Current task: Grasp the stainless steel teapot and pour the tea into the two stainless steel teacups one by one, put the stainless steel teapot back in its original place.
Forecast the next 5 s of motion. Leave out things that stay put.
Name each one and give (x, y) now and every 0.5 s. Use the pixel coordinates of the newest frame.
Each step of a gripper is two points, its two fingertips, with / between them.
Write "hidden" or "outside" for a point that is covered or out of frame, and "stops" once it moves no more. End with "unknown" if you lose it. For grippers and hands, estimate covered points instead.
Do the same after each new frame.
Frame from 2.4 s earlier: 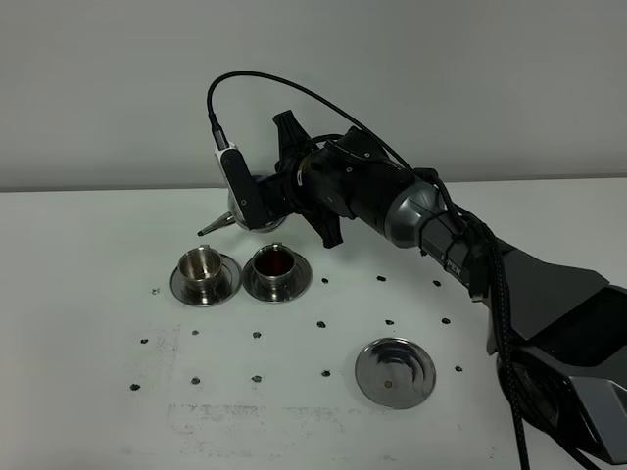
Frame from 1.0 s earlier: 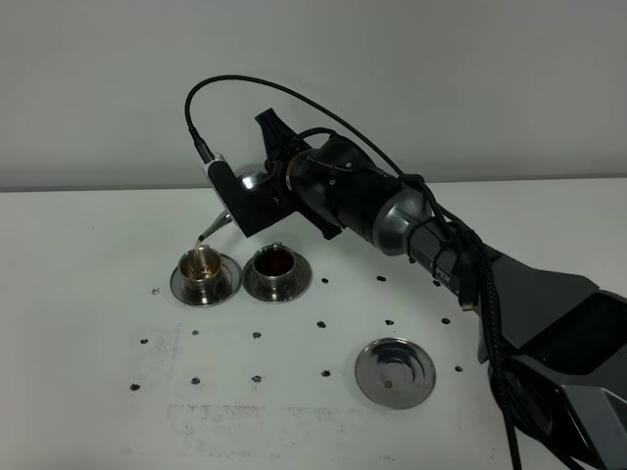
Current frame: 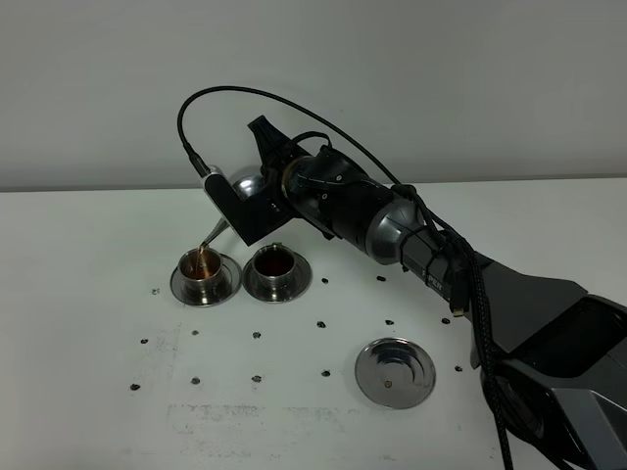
stainless steel teapot: (253, 198) (254, 197) (255, 197) (258, 202) (260, 205) (259, 204) (258, 202) (252, 194) (246, 192) (221, 240) (207, 289)
black robot gripper: (279, 189)/(272, 181) (280, 188)/(273, 180) (281, 187)/(274, 180) (284, 192)/(277, 184) (286, 195)/(279, 188) (285, 195)/(278, 187) (283, 194)/(277, 186) (279, 191)/(273, 182) (277, 195)/(273, 185) (266, 249)/(268, 238) (257, 307)/(263, 298)

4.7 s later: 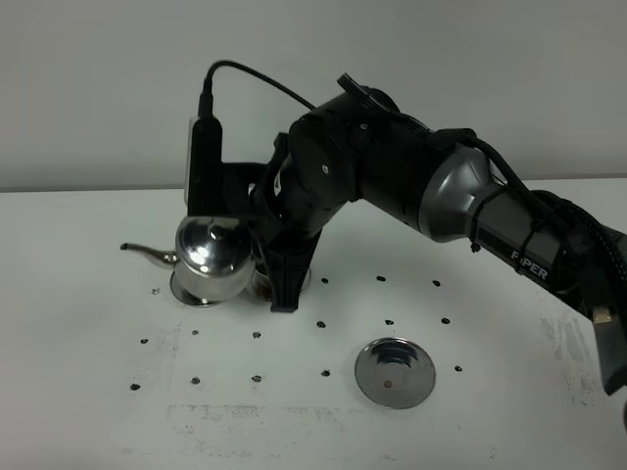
stainless steel teapot: (212, 258) (205, 306) (207, 309) (212, 294) (244, 281) (342, 294) (400, 339) (399, 351) stops
black robot gripper: (263, 268)/(266, 258) (253, 329)/(260, 320) (253, 337)/(261, 328) (256, 323)/(264, 315) (285, 313)/(294, 305) (382, 337)/(391, 329) (433, 386)/(443, 379) (431, 396)/(441, 389) (428, 396)/(438, 389) (423, 400)/(448, 387) outside

